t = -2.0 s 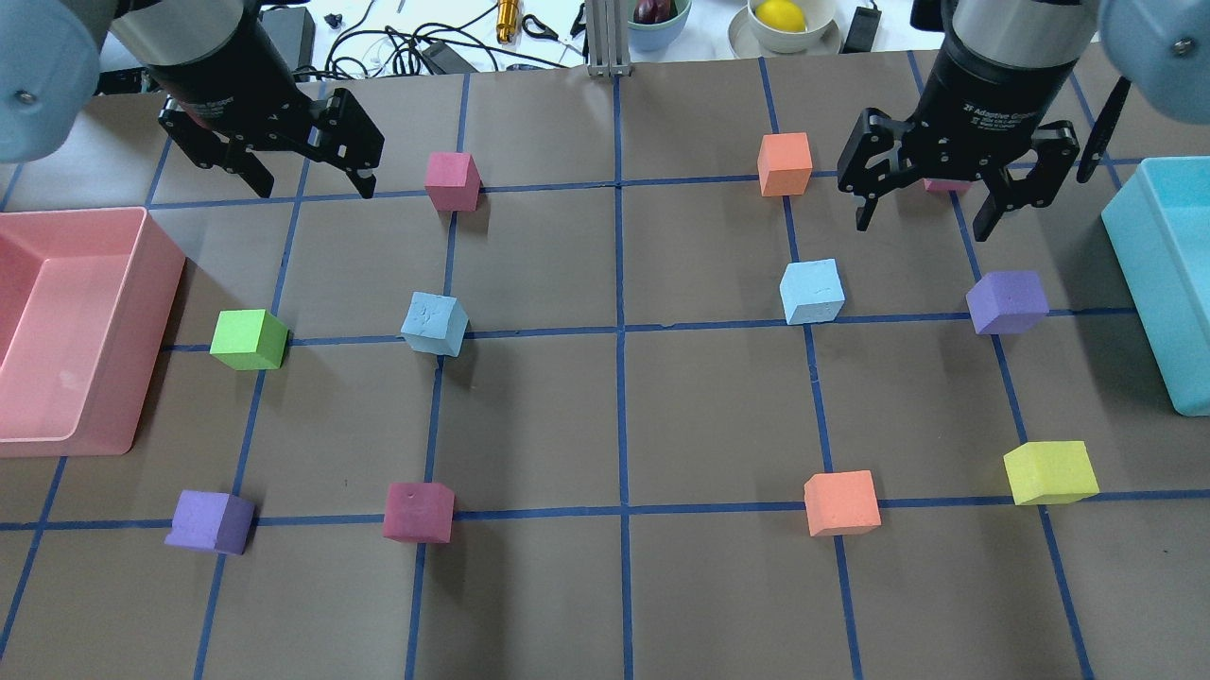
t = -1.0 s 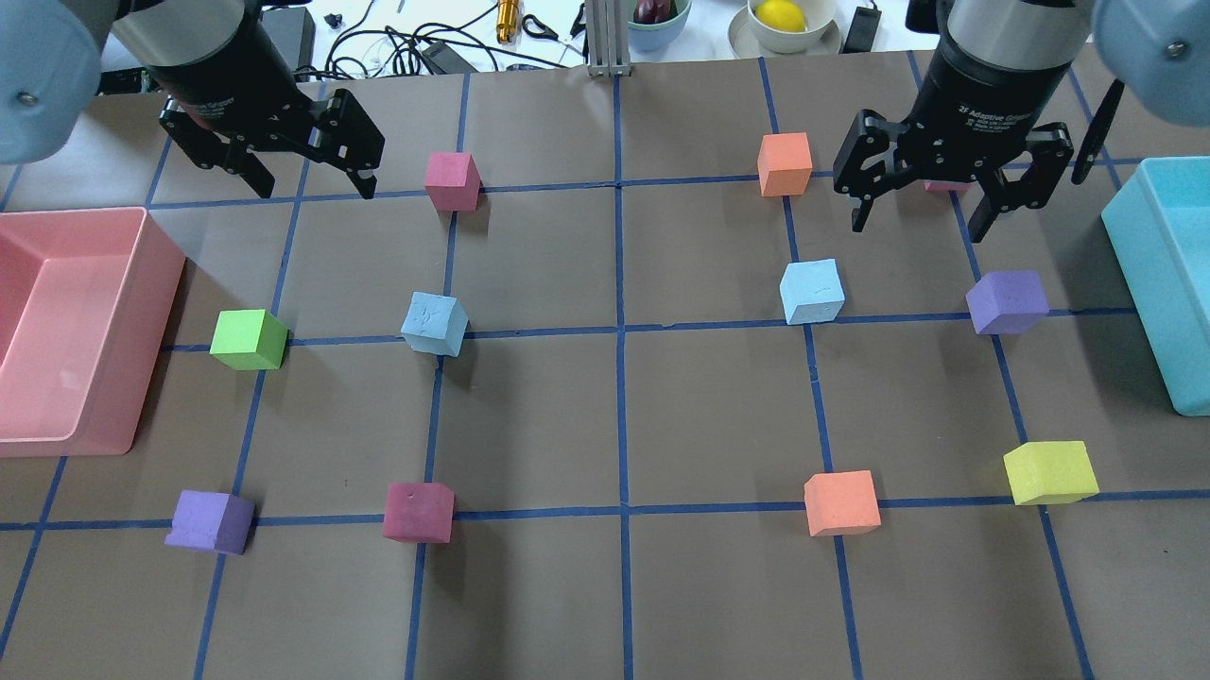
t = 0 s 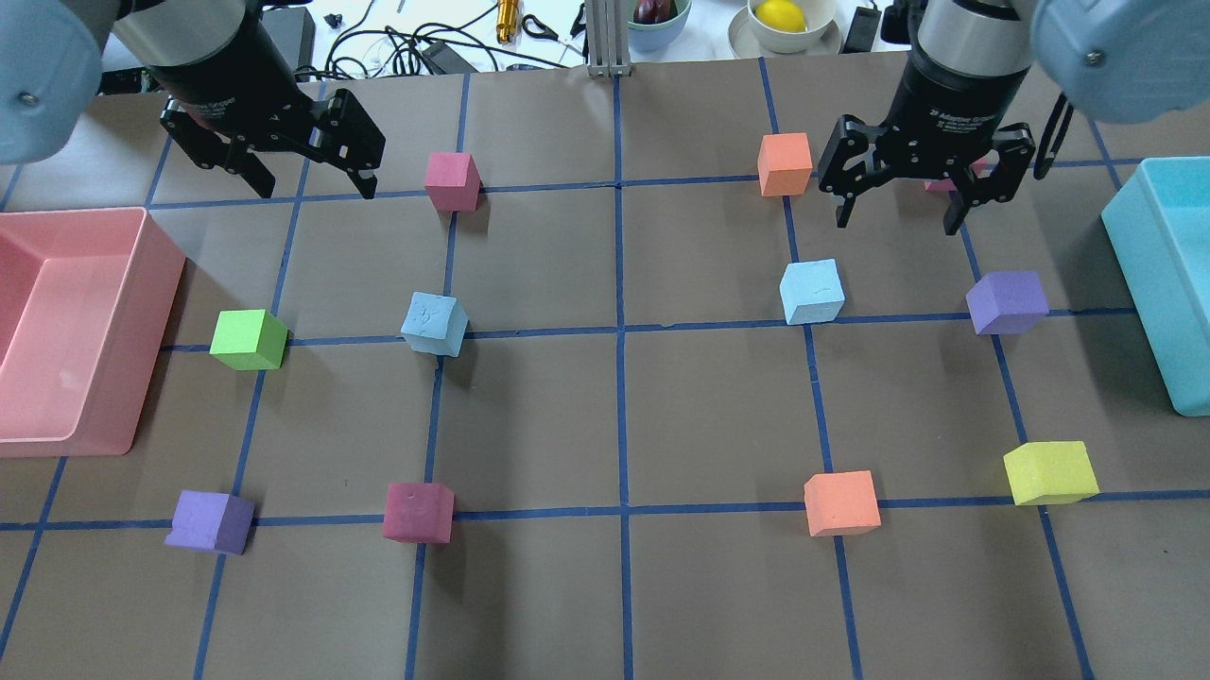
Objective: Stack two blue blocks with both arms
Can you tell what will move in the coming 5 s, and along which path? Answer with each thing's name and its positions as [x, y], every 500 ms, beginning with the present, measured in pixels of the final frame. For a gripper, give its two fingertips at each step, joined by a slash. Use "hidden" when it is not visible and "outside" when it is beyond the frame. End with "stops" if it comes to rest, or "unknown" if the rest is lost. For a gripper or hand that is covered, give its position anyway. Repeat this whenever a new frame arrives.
light blue block: [811, 291] [811, 291] [811, 291] [812, 287] [779, 249] [680, 221] [631, 233] [618, 244] stops
robot's left gripper: [275, 191]/[368, 191] [275, 192]/[368, 191] [275, 192]/[368, 191] [276, 192]/[369, 192] [275, 192]/[368, 192] [275, 192]/[368, 192] [275, 192]/[368, 192] [275, 193]/[368, 193] [297, 215]/[384, 214] [353, 272]/[427, 272] [377, 318]/[444, 321]
robot's right gripper: [822, 212]/[908, 217] [799, 247]/[870, 240] [790, 282]/[856, 275] [794, 295]/[843, 290] [767, 242]/[808, 239] [660, 223]/[701, 221] [606, 238]/[643, 239] [605, 247]/[642, 247] [595, 236]/[659, 237] [650, 182]/[721, 187] [738, 154]/[823, 160]

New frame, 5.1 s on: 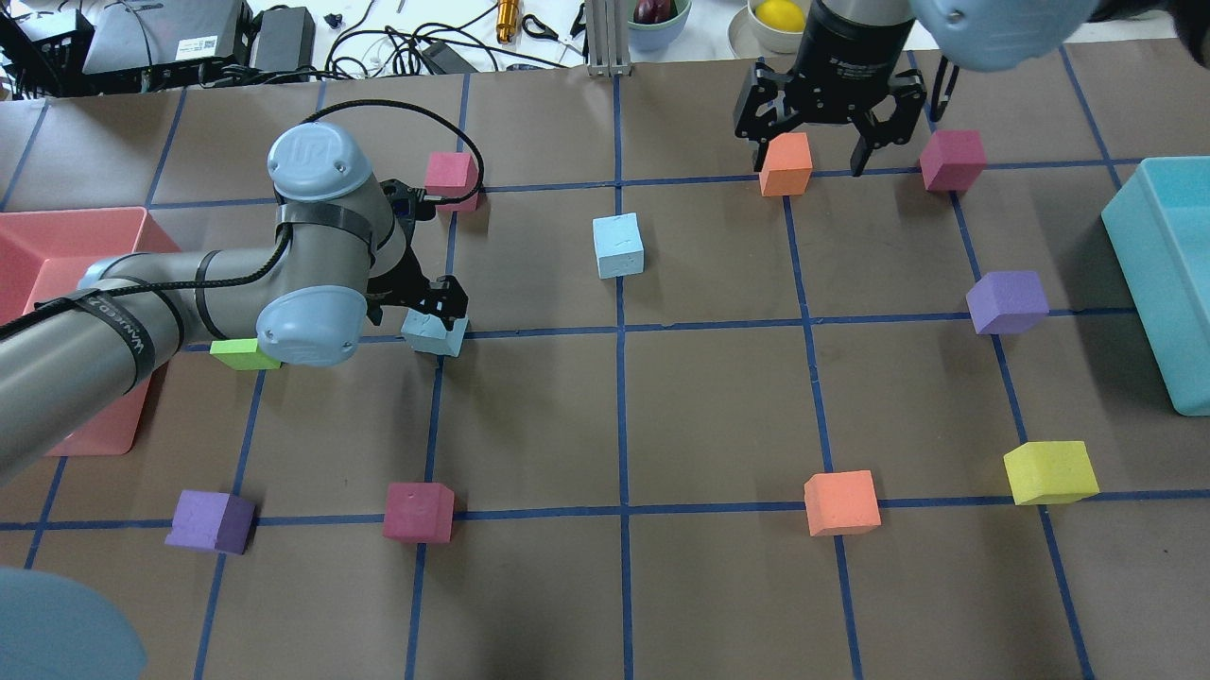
light blue block: [435, 323] [430, 323] [480, 286] [540, 242] [599, 198] [611, 213] [618, 222] stops
robot's left gripper: [382, 319]/[448, 323] [396, 321]/[457, 328] [424, 294]/[461, 297] [495, 218]/[535, 212] [577, 201]/[612, 191] [594, 216]/[630, 206] [596, 225]/[631, 215] [595, 232]/[637, 220] [581, 220]/[646, 203] [511, 182]/[586, 169] [329, 188]/[416, 193]
robot's right gripper: [761, 167]/[850, 172] [811, 242]/[903, 244] [821, 248]/[916, 249] [837, 239]/[937, 240] [841, 238]/[943, 239] [843, 237]/[944, 239] [843, 237]/[945, 239] [853, 239]/[956, 238] stops

